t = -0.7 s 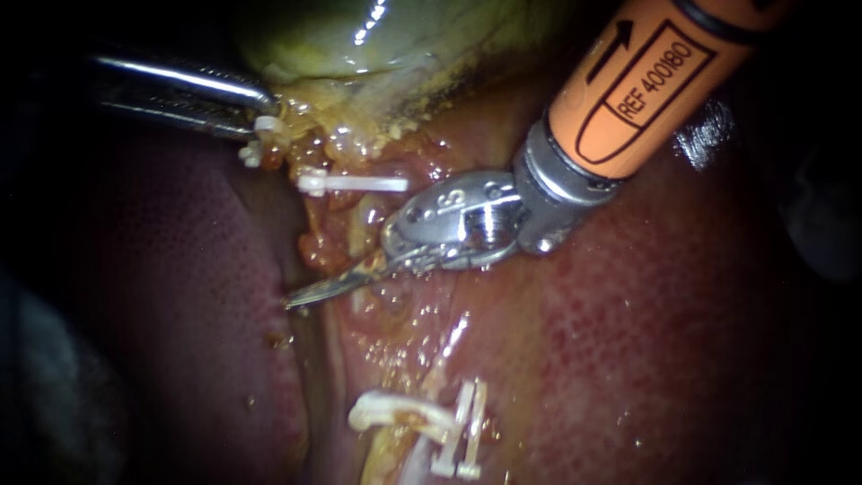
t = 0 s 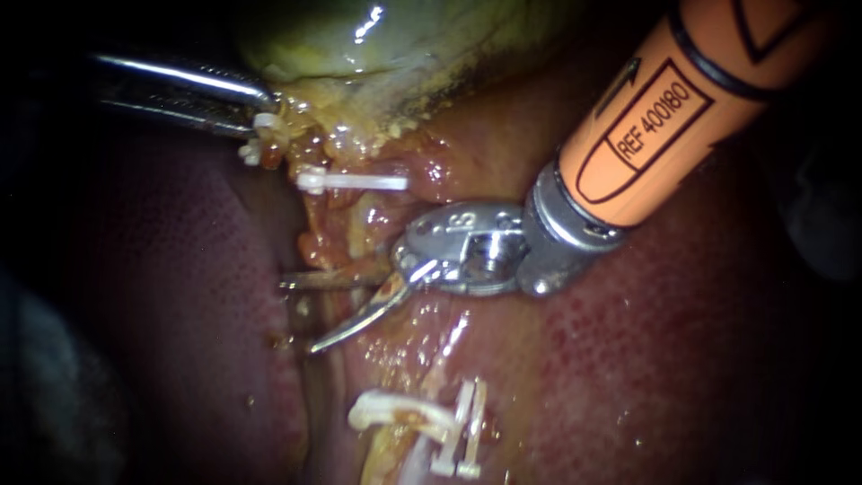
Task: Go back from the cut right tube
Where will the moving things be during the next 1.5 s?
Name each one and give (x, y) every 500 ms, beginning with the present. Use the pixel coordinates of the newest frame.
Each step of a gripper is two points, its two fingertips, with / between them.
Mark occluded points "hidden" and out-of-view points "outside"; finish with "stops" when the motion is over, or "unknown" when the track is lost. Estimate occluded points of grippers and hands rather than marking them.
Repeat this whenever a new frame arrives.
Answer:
right gripper (surgical scissors): (279, 282)/(310, 352) (369, 296)/(385, 388) (474, 260)/(483, 354) (532, 240)/(535, 332)

